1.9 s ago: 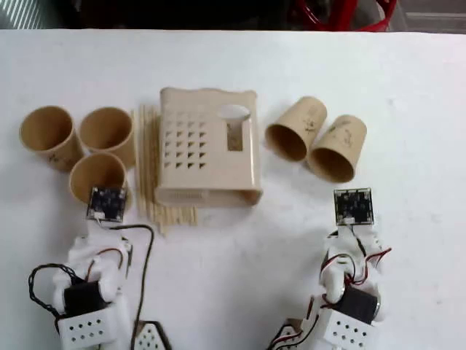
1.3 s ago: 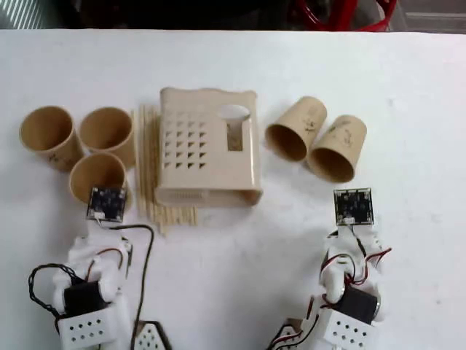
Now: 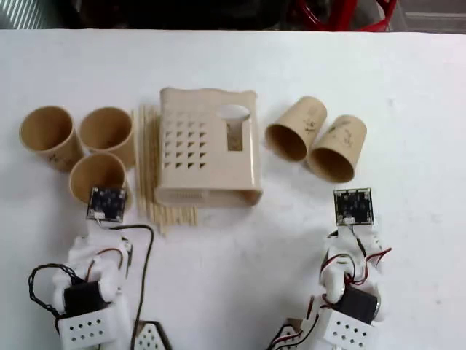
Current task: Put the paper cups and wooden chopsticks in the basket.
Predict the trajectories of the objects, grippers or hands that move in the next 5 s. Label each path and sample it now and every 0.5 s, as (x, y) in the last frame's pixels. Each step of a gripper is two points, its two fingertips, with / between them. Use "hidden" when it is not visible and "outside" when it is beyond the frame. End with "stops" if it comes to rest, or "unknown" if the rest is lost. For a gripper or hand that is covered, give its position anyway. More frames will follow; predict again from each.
left gripper: (111, 239)/(118, 240) (111, 239)/(118, 240) (111, 239)/(118, 240) (111, 239)/(118, 240) (111, 239)/(118, 240) (107, 238)/(114, 239) (101, 236)/(108, 238) (83, 233)/(90, 235) (46, 207)/(55, 208) (38, 158)/(48, 158) (86, 136)/(102, 140)

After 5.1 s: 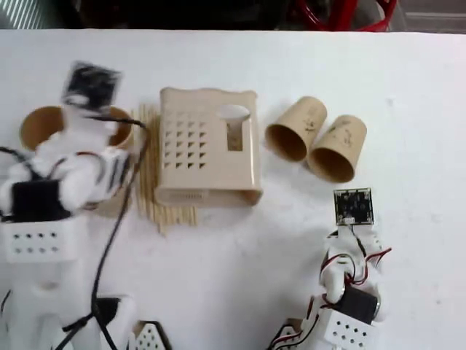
beige plastic basket: (208, 148) (208, 148) (208, 148) (208, 139) (206, 118) (204, 96) (201, 76) (209, 73) (227, 93) (196, 94) (195, 99)
brown paper cup: (52, 139) (52, 139) (52, 139) (46, 139) (33, 142) (19, 144) stops
brown paper cup: (109, 137) (109, 137) (109, 137) (108, 132) (104, 120) (100, 109) (95, 110) stops
left gripper: (98, 133)/(115, 137) (181, 122)/(205, 136) (220, 120)/(246, 140) (229, 123)/(252, 140) (232, 124)/(248, 136) (236, 125)/(243, 132) (231, 105)/(238, 111) (237, 108)/(244, 115) (251, 126)/(255, 134) (228, 119)/(234, 126) (228, 123)/(234, 130)
right gripper: (341, 235)/(348, 234) (341, 235)/(348, 234) (341, 235)/(348, 234) (341, 235)/(348, 234) (341, 235)/(348, 234) (341, 235)/(348, 234) (341, 235)/(348, 234) (341, 235)/(348, 234) (341, 235)/(348, 234) (338, 234)/(346, 233) (328, 223)/(341, 220)

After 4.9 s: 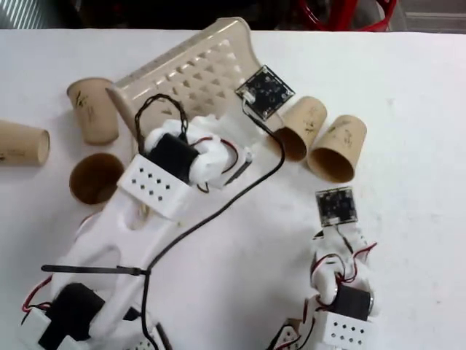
beige plastic basket: (195, 98) (195, 104) (234, 117) (230, 113) (222, 124) (214, 135) (213, 151) (222, 175) (232, 191) (242, 203) (251, 214)
left gripper: (228, 122)/(234, 129) (229, 127)/(235, 134) (256, 152)/(259, 160) (251, 153)/(255, 162) (246, 167)/(249, 175) (241, 180)/(244, 189) (240, 197)/(243, 206) (247, 220)/(249, 229) (236, 217)/(243, 228) (214, 198)/(229, 212) (191, 179)/(215, 196)
right gripper: (328, 233)/(336, 231) (328, 185)/(361, 177) (338, 121)/(376, 117) (342, 127)/(389, 121) (334, 148)/(383, 139) (325, 168)/(378, 157) (319, 178)/(373, 165) (319, 169)/(370, 159) (319, 176)/(369, 165) (318, 193)/(367, 179) (318, 210)/(366, 193)

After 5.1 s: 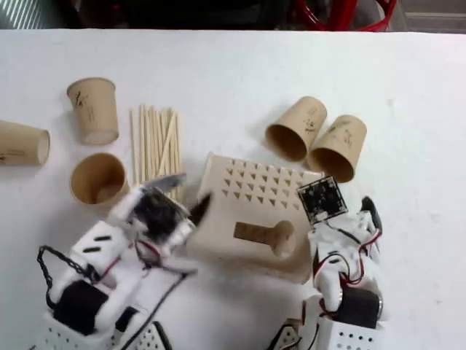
beige plastic basket: (253, 217) (253, 217) (250, 216) (250, 216) (249, 215) (234, 217) (232, 213) (220, 204) (204, 198) stops
left gripper: (186, 175)/(212, 192) (150, 170)/(180, 177) (148, 175)/(177, 181) (143, 187)/(173, 195) (149, 185)/(175, 195) (153, 186)/(179, 198) (166, 192)/(192, 207) (156, 183)/(182, 195) (121, 138)/(153, 143) (123, 133)/(157, 143) (144, 146)/(177, 159)
right gripper: (317, 213)/(366, 196) (318, 231)/(366, 215) (317, 233)/(366, 219) (319, 232)/(367, 218) (317, 206)/(348, 198) (303, 203)/(318, 197) (277, 176)/(285, 172) (251, 145)/(271, 135) (280, 149)/(319, 132) (326, 205)/(375, 191) (340, 236)/(393, 227)

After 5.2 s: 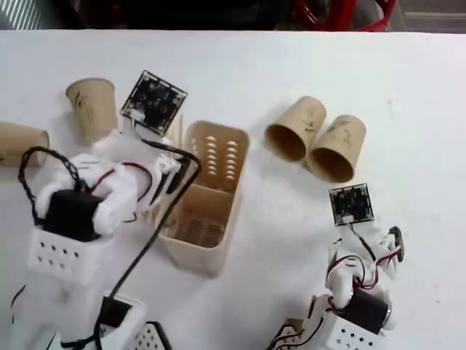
beige plastic basket: (203, 198) (197, 197) (209, 175) (221, 159) (228, 156) (228, 156) (228, 156) (230, 154) (235, 148) (240, 143) (240, 143)
left gripper: (153, 148)/(186, 160) (162, 153)/(189, 162) (165, 134)/(189, 132) (182, 125)/(197, 121) (156, 125)/(186, 122) (63, 160)/(95, 148) (42, 181)/(73, 168) stops
right gripper: (338, 236)/(393, 227) (338, 236)/(393, 227) (338, 236)/(392, 228) (338, 237)/(392, 229) (338, 235)/(393, 222) (341, 217)/(401, 201) (272, 150)/(322, 131) (251, 128)/(291, 111) (250, 119)/(287, 106) (256, 110)/(296, 102) (250, 106)/(288, 110)

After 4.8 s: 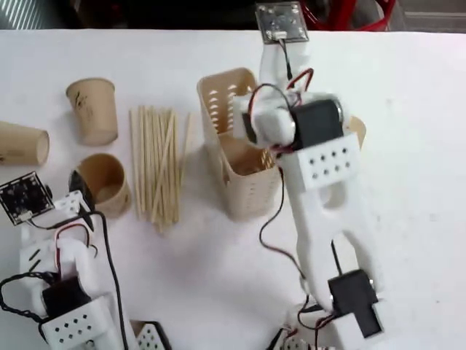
beige plastic basket: (240, 143) (240, 143) (237, 145) (232, 150) (228, 153) (222, 151) (221, 148) (228, 146) (242, 144) (239, 144) (229, 147)
right gripper: (258, 106)/(300, 101) (243, 109)/(272, 120) (245, 120)/(259, 126) (240, 125)/(249, 125) (236, 128)/(242, 125) (231, 131)/(237, 126) (230, 131)/(230, 123) (233, 128)/(234, 120) (245, 125)/(247, 117) (242, 125)/(243, 117) (231, 128)/(233, 120)

